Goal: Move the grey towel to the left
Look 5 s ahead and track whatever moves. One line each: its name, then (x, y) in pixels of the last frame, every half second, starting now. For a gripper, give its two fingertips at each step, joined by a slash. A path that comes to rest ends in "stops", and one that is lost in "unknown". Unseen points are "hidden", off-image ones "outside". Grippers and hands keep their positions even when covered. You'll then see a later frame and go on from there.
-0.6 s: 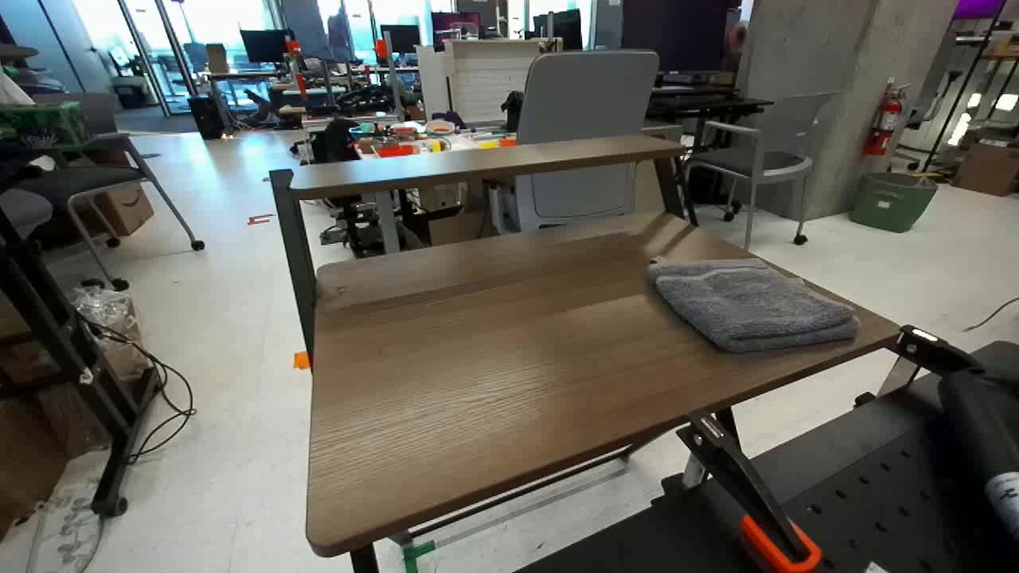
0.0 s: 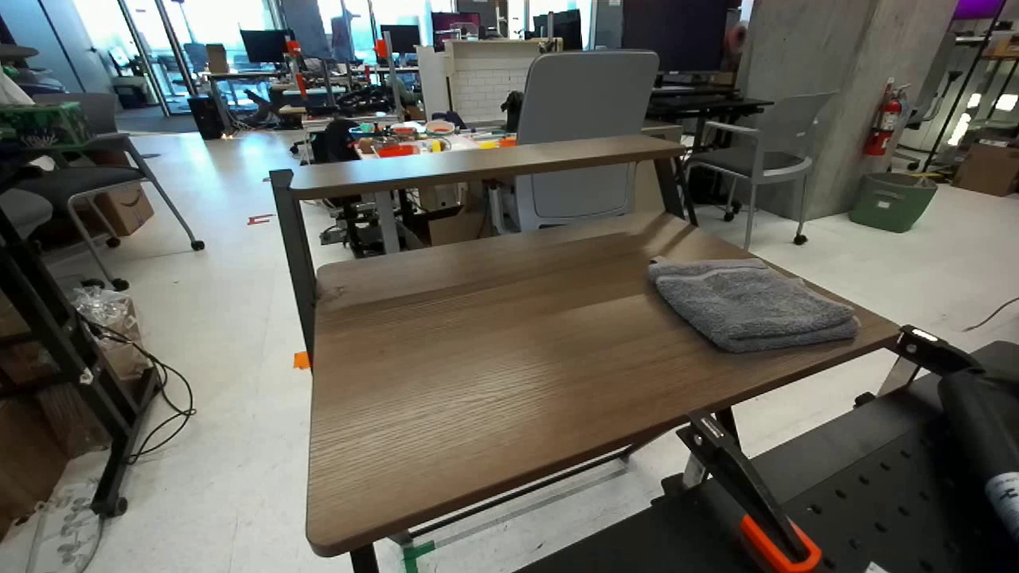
grey towel: (750, 302) (750, 302) (750, 302) (750, 302) (750, 302) (750, 302) (750, 302) (750, 302) (710, 295) (657, 289) (595, 294)
gripper: outside outside (995, 30)/(856, 52) (919, 125)/(802, 142) (896, 200)/(790, 210) (868, 252)/(771, 254) (848, 275)/(756, 275) (818, 294)/(735, 292) (766, 294)/(692, 293) (701, 286)/(634, 288) (639, 287)/(574, 296)

